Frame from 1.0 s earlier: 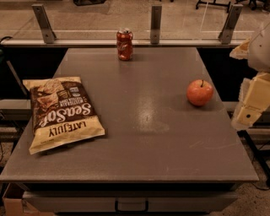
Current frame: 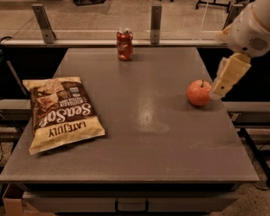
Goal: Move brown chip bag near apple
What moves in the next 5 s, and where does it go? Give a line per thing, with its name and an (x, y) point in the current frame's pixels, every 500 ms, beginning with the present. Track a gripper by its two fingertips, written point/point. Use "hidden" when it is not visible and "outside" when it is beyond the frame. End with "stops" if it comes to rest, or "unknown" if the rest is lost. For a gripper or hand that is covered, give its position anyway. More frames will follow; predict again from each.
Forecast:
brown chip bag: (62, 113) (62, 113) (62, 113) (62, 113) (62, 113) (62, 113) (62, 113) (62, 113) (63, 113) (62, 109) (61, 106)
robot gripper: (214, 97)/(217, 38) (186, 78)/(197, 29) (184, 78)/(194, 29) (150, 80)/(162, 35) (116, 90)/(128, 49) (90, 99)/(104, 60) (67, 109)/(80, 70) (61, 117)/(73, 81) (61, 120)/(69, 91) (61, 114)/(66, 99) (61, 111)/(65, 102)

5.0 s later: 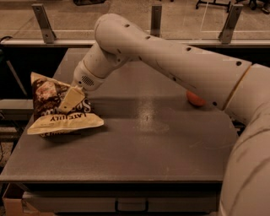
brown chip bag: (61, 106) (81, 89) (118, 40) (121, 29) (130, 28) (154, 25) (173, 28) (186, 36) (192, 47) (194, 56) (194, 60)
robot gripper: (61, 111)/(65, 102) (79, 89)/(82, 81) (116, 39)/(119, 31) (119, 26)/(121, 19) (127, 26)/(130, 19) (152, 23)/(155, 16) (172, 27)/(174, 20) (186, 36)/(188, 29) (192, 47)/(194, 40) (192, 57)/(196, 47) (191, 64)/(200, 44)

